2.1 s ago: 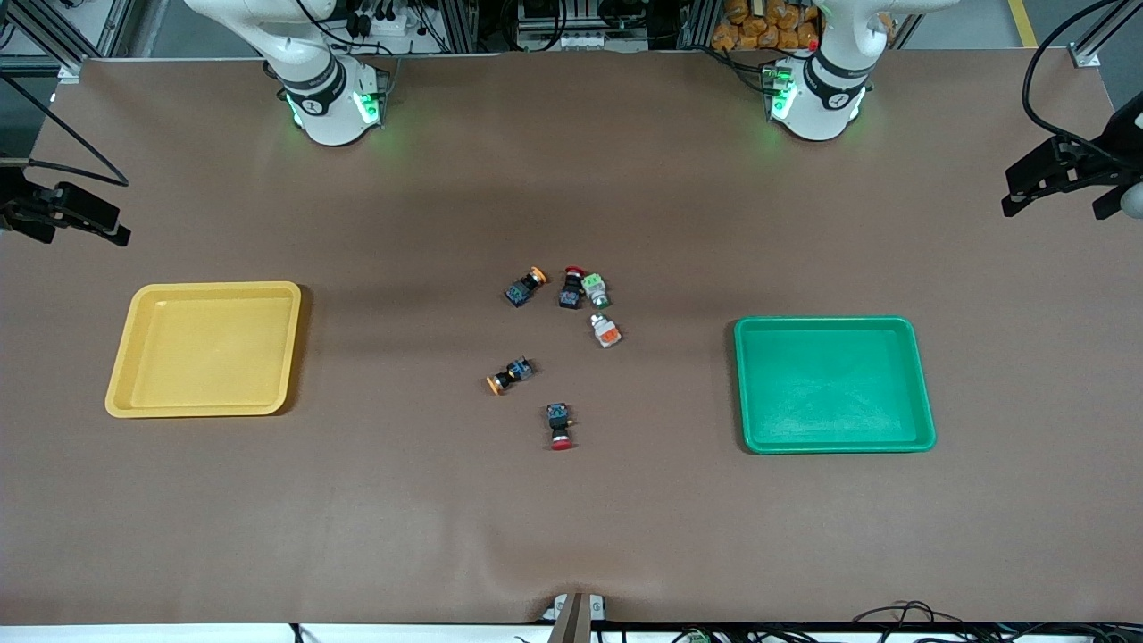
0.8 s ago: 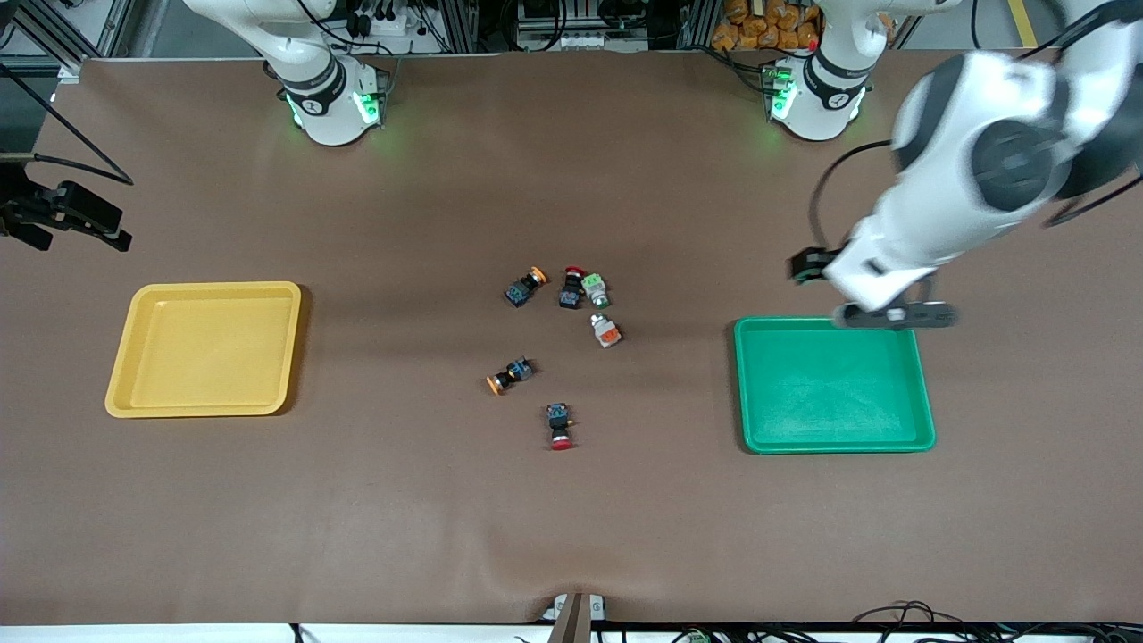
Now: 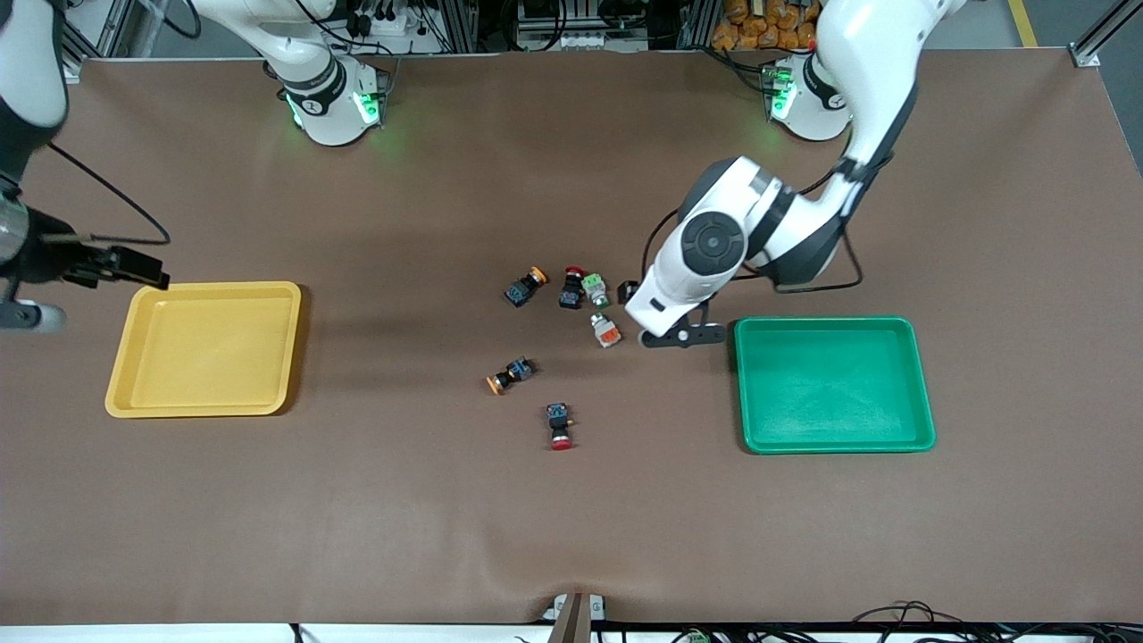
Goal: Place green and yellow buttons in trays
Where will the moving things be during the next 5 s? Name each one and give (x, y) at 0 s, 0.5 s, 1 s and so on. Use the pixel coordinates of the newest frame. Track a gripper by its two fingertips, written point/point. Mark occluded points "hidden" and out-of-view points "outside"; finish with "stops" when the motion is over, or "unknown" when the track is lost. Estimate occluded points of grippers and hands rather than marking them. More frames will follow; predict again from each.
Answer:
white button with orange block: (605, 330) (605, 330) hidden hidden hidden hidden hidden (850, 384) hidden (848, 384) (848, 384)
yellow-capped black button: (511, 375) (511, 375) (511, 375) (511, 375) (511, 375) (511, 375) (511, 375) (511, 375) (511, 375) (498, 376) (442, 373)
robot's left gripper: (637, 301)/(687, 297) (590, 313)/(635, 301) (587, 326)/(625, 309) (600, 326)/(614, 320) (637, 345)/(651, 338) (755, 361)/(768, 352) (798, 367)/(811, 359) (834, 382)/(860, 368) (761, 370)/(799, 343) (683, 342)/(714, 306) (640, 328)/(661, 288)
robot's right gripper: (98, 280)/(164, 281) (100, 299)/(166, 301) (141, 307)/(206, 313) (236, 340)/(294, 356) (323, 360)/(368, 388) (410, 352)/(447, 387) (473, 349)/(504, 385) (487, 357)/(518, 390) (496, 368)/(519, 393) (499, 379)/(509, 390) (428, 375)/(441, 385)

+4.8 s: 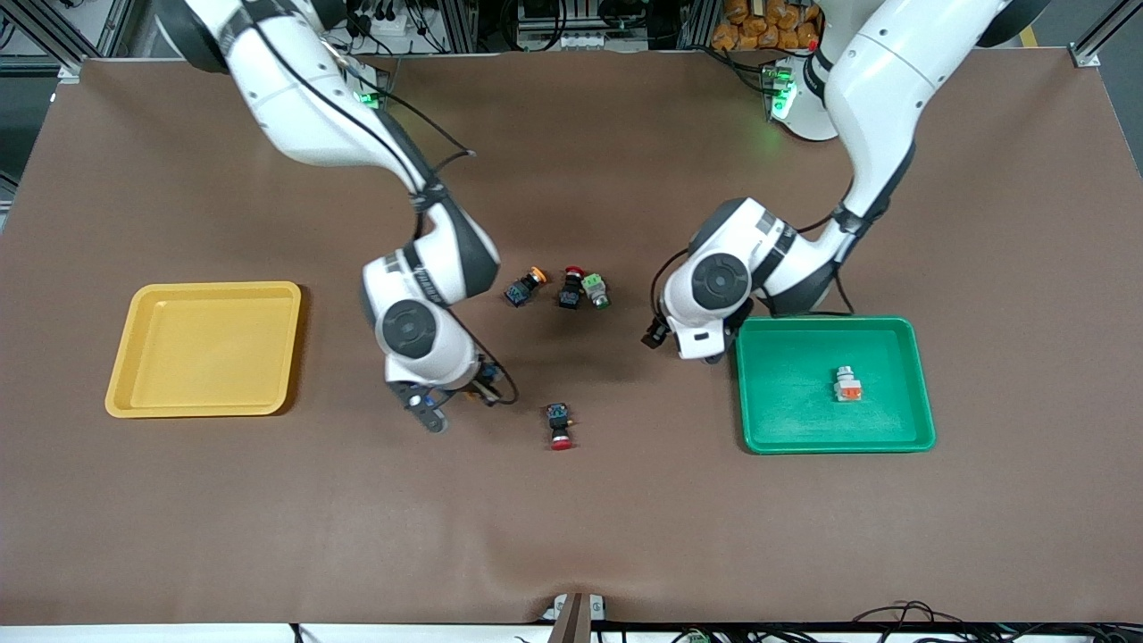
white button with green block: (595, 289) (595, 289) (595, 289) (595, 289) hidden hidden hidden hidden hidden hidden (795, 384)
yellow-capped black button: (482, 377) (390, 367) (298, 358) (208, 341) (181, 333) (182, 333) (186, 334) (188, 334) hidden (188, 334) (188, 334)
robot's left gripper: (655, 333)/(680, 294) (618, 317)/(636, 277) (597, 306)/(613, 266) (589, 303)/(606, 265) (588, 296)/(602, 267) (591, 297)/(601, 276) (617, 323)/(629, 301) (668, 366)/(684, 344) (754, 384)/(772, 364) (789, 386)/(808, 367) (784, 395)/(818, 362)
robot's right gripper: (475, 378)/(486, 389) (371, 375)/(386, 385) (294, 364)/(311, 370) (200, 349)/(216, 351) (175, 342)/(188, 342) (181, 339)/(195, 338) (170, 340)/(202, 337) (173, 346)/(211, 336) (226, 340)/(274, 338) (330, 307)/(381, 324) (411, 277)/(459, 297)

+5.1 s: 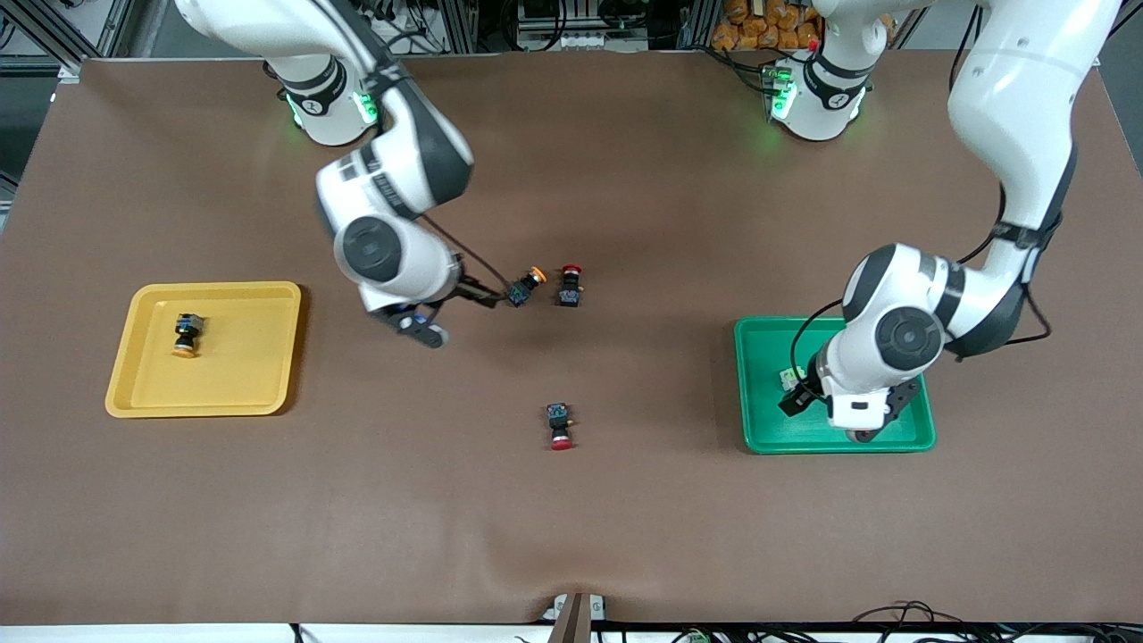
yellow-capped black button: (525, 286) (525, 286) (525, 286) (525, 286) (520, 292) (463, 313) (389, 330) (315, 347) (247, 350) stops
robot's left gripper: (791, 401)/(825, 366) (849, 391)/(900, 362) (877, 334)/(940, 307) (941, 299)/(1022, 291) (979, 243)/(1060, 237) (998, 231)/(1079, 222) stops
robot's right gripper: (438, 272)/(484, 294) (489, 266)/(530, 286) (504, 270)/(543, 290) (511, 279)/(539, 292) (505, 287)/(522, 296) (453, 310)/(470, 320) (406, 329)/(424, 336) (308, 347)/(327, 349) (240, 348)/(258, 347) (242, 350)/(259, 348) (231, 352)/(265, 348)

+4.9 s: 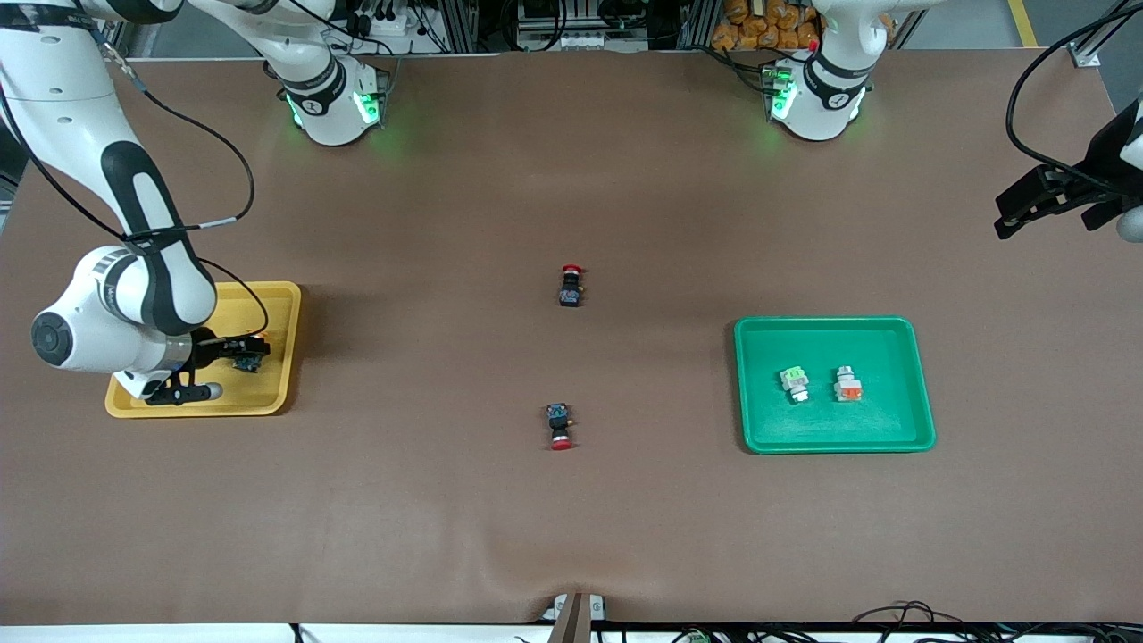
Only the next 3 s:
robot's left gripper: (1001, 235)/(1081, 226) (1002, 235)/(1082, 225) (996, 234)/(1076, 225) (983, 229)/(1063, 221) (979, 222)/(1059, 214) (968, 208)/(1049, 201) (967, 209)/(1047, 202)
robot's right gripper: (235, 352)/(265, 348) (199, 362)/(241, 355) (137, 403)/(188, 392) (114, 419)/(174, 401) (82, 347)/(150, 332) (49, 255)/(123, 256) (89, 237)/(161, 236)

